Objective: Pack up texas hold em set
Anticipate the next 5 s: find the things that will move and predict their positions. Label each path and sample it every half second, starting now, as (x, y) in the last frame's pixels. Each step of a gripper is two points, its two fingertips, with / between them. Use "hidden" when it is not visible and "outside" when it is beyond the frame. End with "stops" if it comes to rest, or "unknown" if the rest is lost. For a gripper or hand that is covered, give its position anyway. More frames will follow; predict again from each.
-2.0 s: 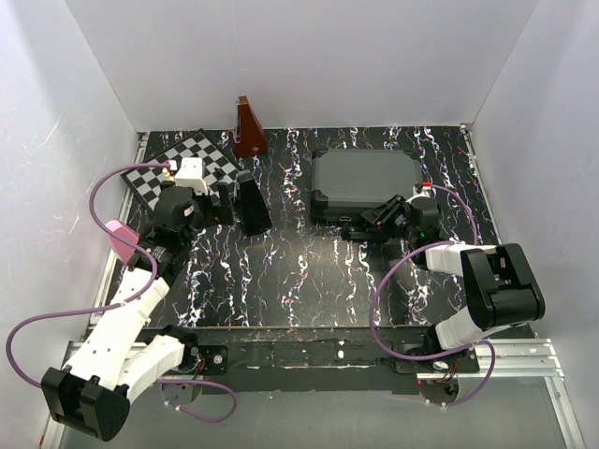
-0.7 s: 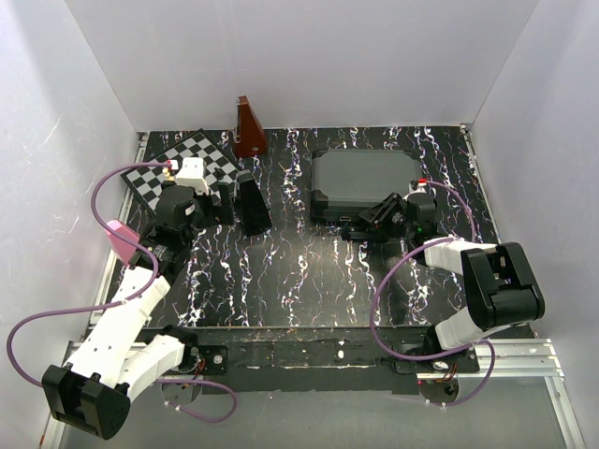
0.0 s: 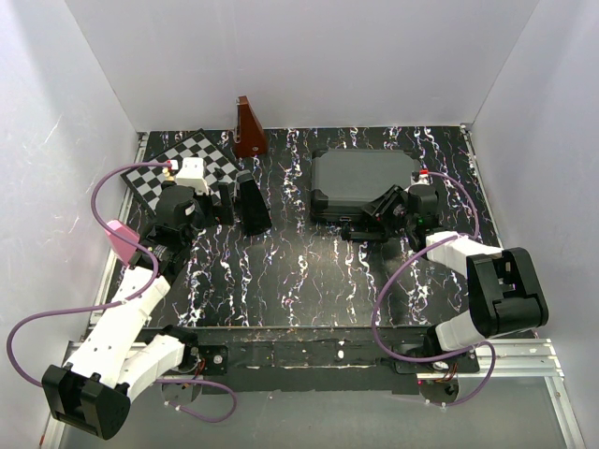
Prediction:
robot's right gripper: (364, 205)/(369, 209) (364, 205)/(370, 209) (371, 198)/(376, 201) (372, 219)/(372, 219) (367, 231)/(367, 231) (368, 225)/(368, 225) stops

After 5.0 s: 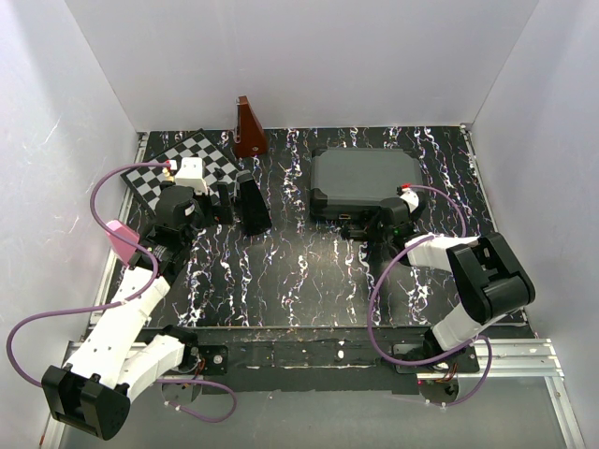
robot's left gripper: (192, 198)/(229, 199) (192, 198)/(229, 199) (191, 198)/(228, 199) (191, 199)/(227, 199) (189, 199)/(226, 199) (191, 197)/(228, 198) (273, 159)/(302, 166) (319, 177)/(335, 184) (330, 181)/(338, 185) stops

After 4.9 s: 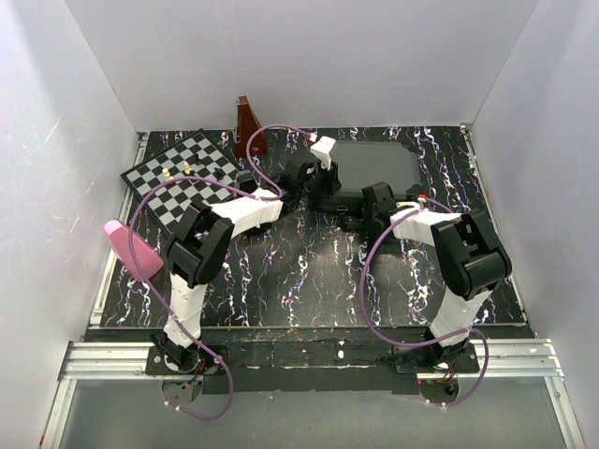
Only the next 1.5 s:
robot's left gripper: (332, 184)/(340, 188) (328, 186)/(340, 191) (296, 162)/(326, 172) (208, 177)/(243, 176)
robot's right gripper: (369, 216)/(369, 216) (376, 207)/(376, 207) (390, 199)/(392, 201) (427, 189)/(440, 192)

